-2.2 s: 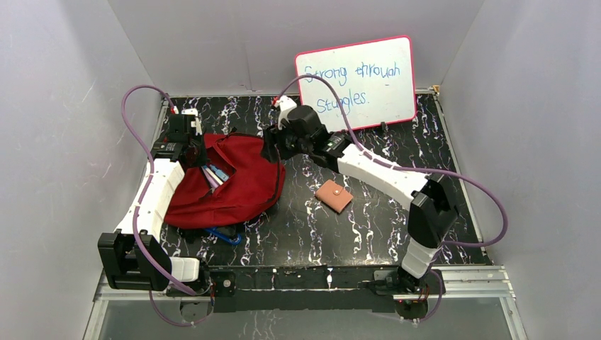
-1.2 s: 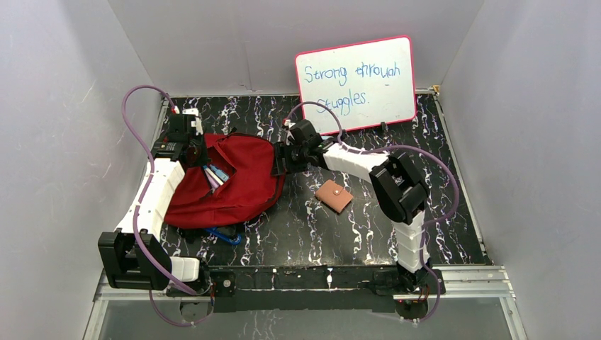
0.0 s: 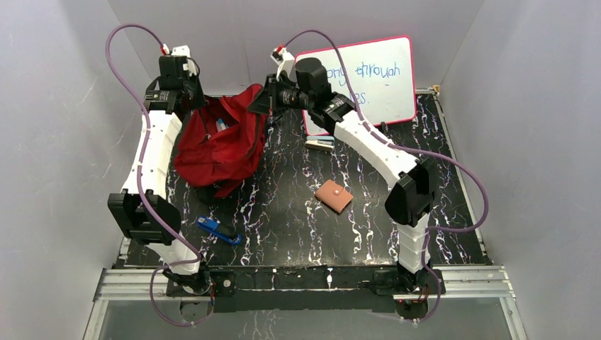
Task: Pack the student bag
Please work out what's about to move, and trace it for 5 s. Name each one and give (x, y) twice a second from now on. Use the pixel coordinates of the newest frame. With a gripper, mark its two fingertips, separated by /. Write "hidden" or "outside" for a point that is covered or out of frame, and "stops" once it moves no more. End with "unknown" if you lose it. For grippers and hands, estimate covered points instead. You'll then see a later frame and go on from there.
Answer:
red backpack: (222, 142) (233, 133) (238, 164) (244, 169) stops
left gripper: (200, 108)/(197, 109) (203, 103)/(200, 104) (217, 127)/(214, 127) (235, 150)/(233, 153) (254, 154)/(252, 160) (233, 156)/(221, 166) (202, 177)/(191, 188) (185, 185)/(181, 192) (185, 185)/(181, 192) (185, 185)/(182, 191) (189, 182)/(185, 190)
right gripper: (252, 106)/(253, 111) (260, 103)/(261, 108) (295, 161)/(294, 168) (306, 148)/(303, 175) (304, 143)/(301, 169) (295, 135)/(293, 161) (241, 146)/(246, 166) (207, 173)/(225, 187) (207, 174)/(225, 187) (210, 175)/(225, 185) (221, 171)/(229, 176)

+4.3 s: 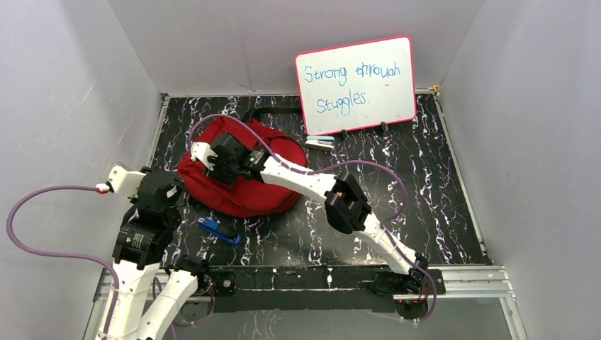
red backpack: (244, 168) (244, 168) (245, 166) (253, 163) (257, 162) (257, 162) (255, 162) (254, 162) (253, 163) stops
left gripper: (185, 185)/(181, 192) (187, 183)/(183, 190) (196, 179)/(192, 189) (222, 172)/(217, 185) (243, 168)/(237, 183) (248, 171)/(242, 185) (244, 177)/(239, 187) (239, 183)/(236, 189) (234, 189)/(231, 192) (232, 192)/(229, 195) (229, 194)/(226, 197)
right gripper: (208, 176)/(225, 186) (215, 173)/(227, 180) (230, 165)/(234, 167) (241, 155)/(245, 157) (248, 148)/(252, 150) (248, 148)/(252, 150) (248, 148)/(252, 150) (248, 148)/(252, 150) (253, 142)/(257, 144) (262, 135)/(266, 137) (269, 129)/(273, 131)

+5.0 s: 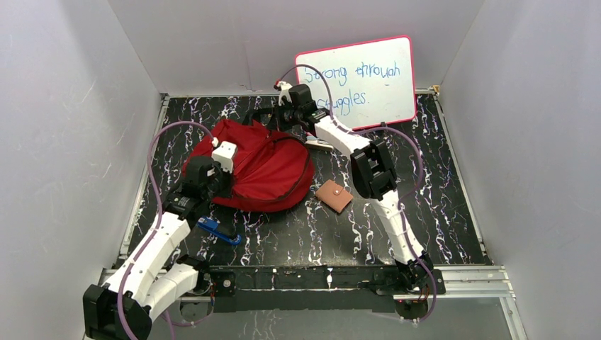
left gripper: (229, 194)/(226, 197) (242, 181)/(237, 191) (255, 167)/(248, 184) (262, 164)/(253, 183) (247, 178)/(242, 185) (239, 187)/(235, 189) (252, 168)/(244, 183) (309, 193)/(297, 207) (311, 211)/(302, 223) (306, 203)/(301, 208) (300, 167)/(296, 171)
right gripper: (269, 129)/(273, 131) (271, 129)/(274, 131) (272, 129)/(276, 131) (272, 130)/(276, 131) (272, 129)/(275, 131) (268, 128)/(272, 130) (293, 104)/(289, 125) (342, 110)/(336, 137) (351, 120)/(345, 148) (351, 125)/(345, 153) (349, 129)/(341, 155)

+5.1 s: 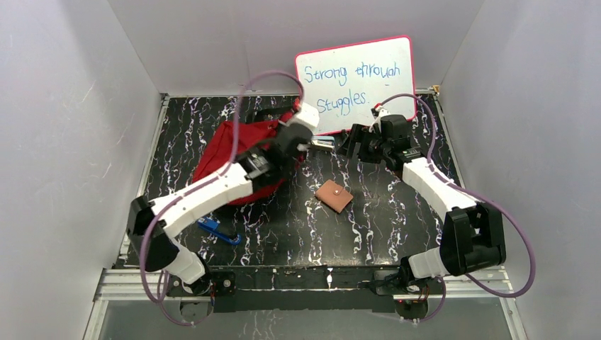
red backpack: (246, 160) (291, 148) (280, 146) (248, 165) (246, 166) (243, 171) (244, 170) (248, 168) stops
left gripper: (299, 160)/(295, 163) (300, 118)/(297, 120) (250, 121)/(247, 125) (213, 134)/(209, 140) (210, 139)/(200, 156) (214, 167)/(195, 185) (226, 174)/(205, 193) (231, 165)/(213, 182) (229, 121)/(238, 143) (221, 117)/(233, 144) (238, 150)/(252, 177)
right gripper: (348, 130)/(340, 155) (347, 130)/(340, 153) (347, 130)/(341, 153) (346, 129)/(338, 154) (327, 117)/(318, 144) (296, 101)/(294, 128) (287, 123)/(287, 144) (289, 157)/(296, 167) (277, 191)/(285, 200) (281, 144)/(290, 169) (258, 145)/(265, 161)

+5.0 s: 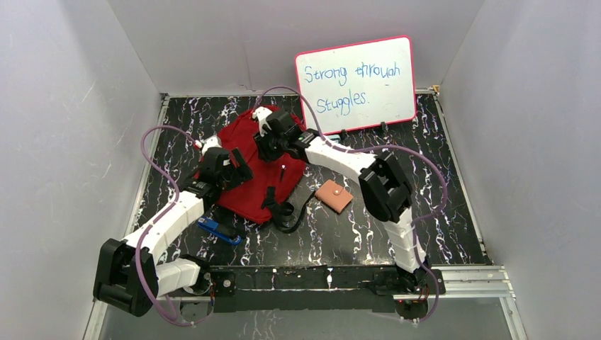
right gripper: (256, 144)/(264, 161) (275, 157)/(280, 163) (301, 167)/(305, 167) (291, 147)/(300, 172) (286, 151)/(291, 177) (282, 159)/(287, 184) (281, 178)/(285, 186) (276, 191)/(280, 194) (263, 208)/(266, 211) (256, 218)/(260, 221) (270, 188)/(279, 214)

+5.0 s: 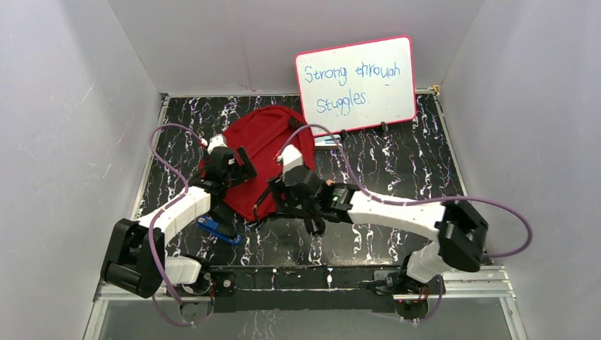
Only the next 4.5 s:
brown leather wallet: (333, 196) (333, 196) (333, 196) (333, 196) (333, 196) (336, 191) (350, 172) (327, 165) (298, 185) (290, 189)
left gripper: (241, 147)/(256, 175) (243, 148)/(256, 176) (244, 148)/(256, 177) (244, 148)/(256, 177) (245, 147)/(257, 176) (247, 147)/(259, 175) (253, 140)/(269, 166) (269, 154)/(285, 173) (275, 159)/(280, 189) (283, 167)/(284, 194)
right gripper: (271, 186)/(280, 213) (319, 171)/(318, 200) (357, 162)/(347, 192) (359, 174)/(347, 195) (354, 186)/(347, 196) (354, 184)/(351, 189) (357, 165)/(356, 169) (336, 159)/(335, 163) (310, 177)/(309, 182) (304, 181)/(303, 186)

